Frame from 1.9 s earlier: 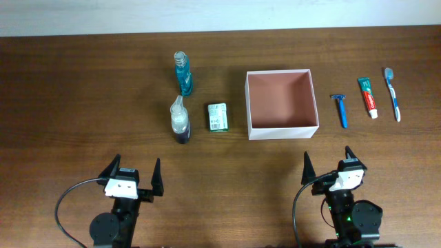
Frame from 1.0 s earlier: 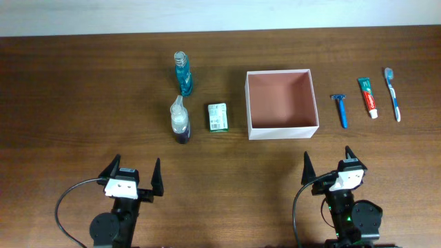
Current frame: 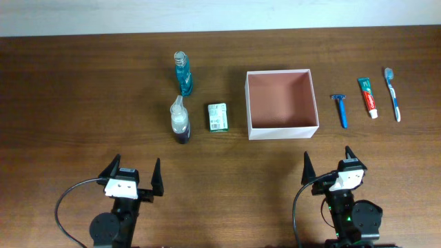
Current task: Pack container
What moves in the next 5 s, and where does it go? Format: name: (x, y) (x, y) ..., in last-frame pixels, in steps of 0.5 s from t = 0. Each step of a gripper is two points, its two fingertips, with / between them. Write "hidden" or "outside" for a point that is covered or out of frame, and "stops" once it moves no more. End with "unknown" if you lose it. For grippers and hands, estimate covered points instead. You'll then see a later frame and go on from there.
robot's left gripper: (120, 156)/(157, 160) (120, 156)/(157, 160) (120, 156)/(157, 160) (120, 156)/(157, 160) (119, 150)/(157, 156) (102, 105)/(151, 124) outside/(168, 20) (163, 30)/(195, 44) (145, 59)/(179, 64) (152, 48)/(188, 55) (152, 89)/(187, 91)

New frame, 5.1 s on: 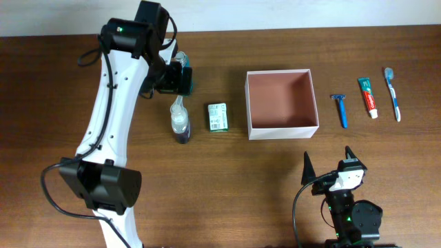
robot's left gripper: (152, 90)/(187, 92) (163, 111)/(197, 111) (162, 112)/(196, 113) (163, 114)/(196, 116) (164, 113)/(197, 114) (162, 119)/(194, 121) (169, 118)/(190, 119) (173, 118)/(187, 119) (170, 118)/(189, 119) (169, 118)/(188, 119) (170, 118)/(185, 119)

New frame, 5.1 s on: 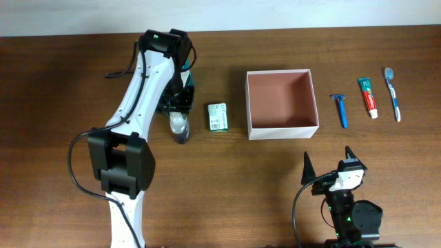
clear pump bottle with purple liquid: (179, 121) (180, 119) (180, 117) (192, 105) (212, 86) (232, 67) (249, 75) (264, 90) (267, 86) (261, 87) (259, 87)
robot's left gripper: (171, 118)/(185, 118) (172, 116)/(185, 116) (173, 113)/(185, 114) (174, 111)/(184, 112) (181, 92)/(191, 93) (219, 57)/(230, 59) (261, 54)/(270, 57) (270, 63)/(278, 66) (275, 58)/(283, 61) (268, 65)/(276, 68) (257, 59)/(272, 64)

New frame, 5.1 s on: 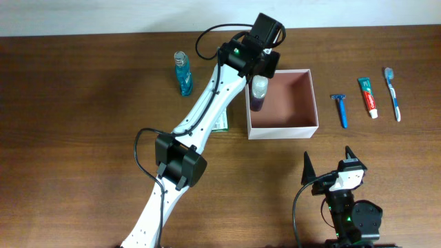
teal mouthwash bottle: (183, 74) (183, 74) (183, 74) (183, 74) (183, 74) (183, 74) (183, 74) (183, 73) (193, 60) (220, 34) (274, 47)
robot's left gripper: (257, 59)/(272, 64) (247, 33)/(268, 38) (162, 46)/(186, 48) (167, 55)/(189, 56) (171, 53)/(191, 55) (174, 57)/(187, 58) (175, 58)/(186, 59) (176, 58)/(186, 59) (176, 42)/(186, 43) (208, 5)/(220, 7) (276, 15)/(289, 20)

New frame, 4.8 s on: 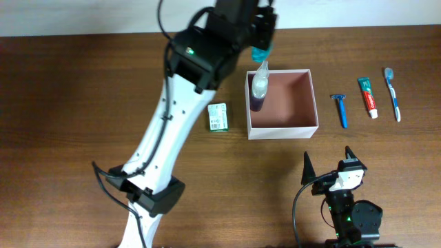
teal mouthwash bottle: (262, 41) (293, 56) (291, 76) (285, 81) (278, 87) (274, 89) stops
robot's left gripper: (254, 8)/(266, 12) (293, 22)/(305, 28) (294, 50)/(303, 54) (284, 56)/(294, 60) (279, 63)/(289, 67) (279, 59)/(293, 65) (262, 14)/(287, 21) outside outside outside outside

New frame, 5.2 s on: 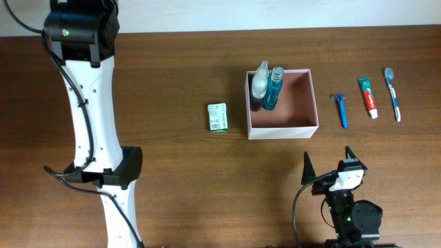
robot's left gripper: outside outside outside outside outside outside outside outside (130, 21)/(170, 15) (172, 57)/(209, 57) (177, 88)/(211, 89)

